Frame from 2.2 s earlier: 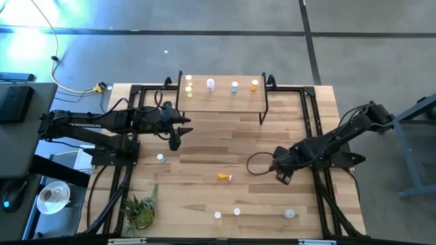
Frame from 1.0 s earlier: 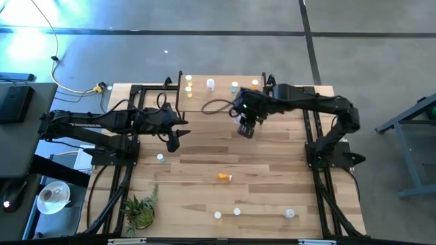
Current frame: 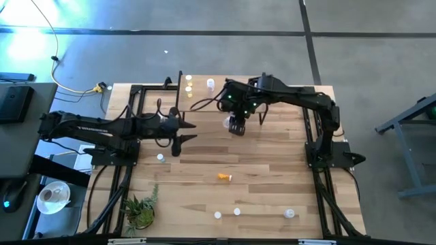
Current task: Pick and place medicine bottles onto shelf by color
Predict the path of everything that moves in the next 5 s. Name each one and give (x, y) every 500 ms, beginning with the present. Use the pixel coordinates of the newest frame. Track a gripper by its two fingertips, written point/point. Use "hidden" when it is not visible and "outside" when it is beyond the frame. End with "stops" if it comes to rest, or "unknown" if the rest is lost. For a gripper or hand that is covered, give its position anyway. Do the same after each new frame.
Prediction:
white medicine bottle: (229, 122) (216, 129) (213, 131) (213, 132) (214, 130) (214, 126) (215, 123) (210, 119) (205, 114) stops
robot's left gripper: (196, 127)/(197, 135) (197, 126)/(198, 135) (202, 127)/(203, 138) (211, 128)/(212, 139) (213, 130)/(214, 138) (213, 131)/(214, 137) (213, 123)/(214, 129) (211, 112)/(213, 118) (206, 114)/(207, 121) stops
robot's right gripper: (231, 124)/(232, 119) (219, 131)/(219, 125) (216, 134)/(216, 128) (215, 136)/(216, 130) (215, 136)/(216, 130) (215, 134)/(216, 128) (213, 128)/(214, 118) (209, 116)/(209, 105) (207, 112)/(207, 101) (203, 120)/(202, 110) (202, 121)/(202, 112)

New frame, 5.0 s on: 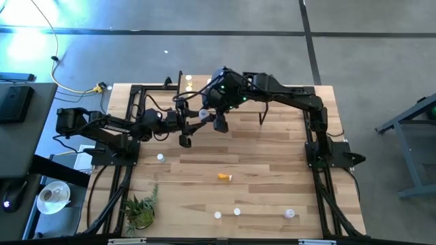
white medicine bottle: (204, 116) (204, 115) (205, 113) (209, 105) (211, 105) (211, 95) stops
robot's left gripper: (206, 114)/(207, 122) (206, 114)/(207, 122) (206, 112)/(207, 124) (205, 109)/(207, 122) (201, 110)/(202, 123) (196, 109)/(198, 123) (195, 109)/(197, 123) (196, 110)/(197, 123) (196, 110)/(197, 123) (196, 110)/(198, 123) (192, 103)/(197, 115)
robot's right gripper: (202, 121)/(202, 112) (203, 119)/(202, 113) (203, 118)/(202, 112) (209, 105)/(209, 98) (214, 106)/(214, 101) (207, 98)/(208, 92) (207, 92)/(209, 87) (208, 97)/(210, 92) (209, 96)/(211, 90) (209, 96)/(211, 89) (212, 94)/(215, 87)

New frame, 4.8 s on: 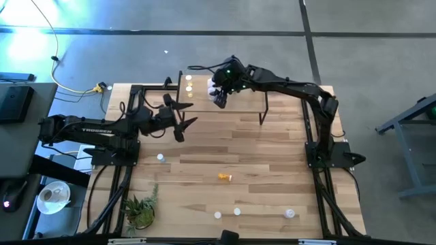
robot's left gripper: (194, 105)/(198, 117) (192, 103)/(197, 115) (192, 103)/(197, 115) (192, 102)/(197, 114) (192, 102)/(197, 114) (191, 115)/(195, 127) (180, 130)/(184, 142) (165, 144)/(170, 155) (158, 154)/(164, 163) (152, 160)/(159, 168) (154, 159)/(161, 167)
robot's right gripper: (210, 94)/(213, 88) (216, 95)/(218, 87) (215, 101)/(217, 94) (213, 99)/(215, 92) (219, 102)/(221, 95) (227, 118)/(228, 111) (228, 132)/(228, 124) stops

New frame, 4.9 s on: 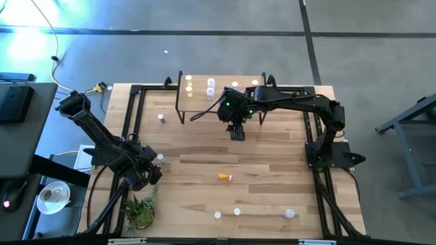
blue medicine bottle: (161, 158) (161, 158) (161, 158) (161, 158) (163, 159) (164, 159) (167, 160) (174, 159) (181, 158) stops
robot's left gripper: (153, 160)/(160, 168) (155, 159)/(162, 168) (159, 158)/(166, 166) (161, 159)/(165, 163) (162, 159)/(164, 162) (162, 159)/(164, 162) (165, 162)/(167, 164) (169, 161)/(170, 163) (169, 160)/(171, 163) (177, 154)/(181, 162) (175, 154)/(180, 163)

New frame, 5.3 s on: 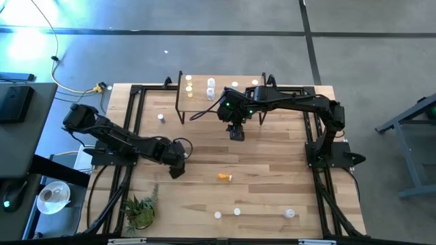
blue medicine bottle: (181, 159) (181, 159) (196, 157) (211, 156) (219, 146) (220, 137) (220, 137) (220, 137) (220, 133) stops
robot's left gripper: (175, 155)/(180, 164) (177, 158)/(179, 162) (188, 163)/(189, 166) (209, 156)/(209, 160) (219, 146)/(219, 150) (220, 138)/(220, 142) (220, 138)/(220, 142) (220, 137)/(220, 141) stops
robot's right gripper: (227, 131)/(227, 123) (228, 131)/(228, 123) (233, 119)/(233, 111) (238, 130)/(239, 122) (227, 131)/(227, 122) (223, 123)/(223, 114) (221, 133)/(220, 124) (219, 137)/(218, 128) stops

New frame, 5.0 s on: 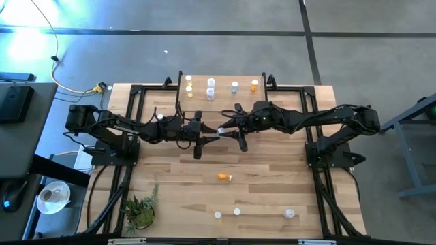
blue medicine bottle: (220, 132) (221, 127) (230, 101) (239, 84) (234, 94) stops
robot's left gripper: (220, 133)/(220, 138) (219, 127)/(220, 136) (212, 119)/(214, 130) (201, 115)/(204, 126) (201, 116)/(204, 127) (201, 116)/(204, 127) (201, 116)/(204, 127) (201, 116)/(203, 127) (201, 117)/(203, 128) (201, 117)/(203, 128) (203, 125)/(203, 136)
robot's right gripper: (219, 134)/(219, 129) (219, 128)/(220, 123) (229, 103)/(230, 98) (236, 85)/(238, 81) (230, 93)/(233, 90) (231, 95)/(234, 92) (231, 96)/(235, 92) (231, 95)/(234, 90) (235, 96)/(239, 91) (236, 128)/(237, 122) (237, 149)/(238, 143)

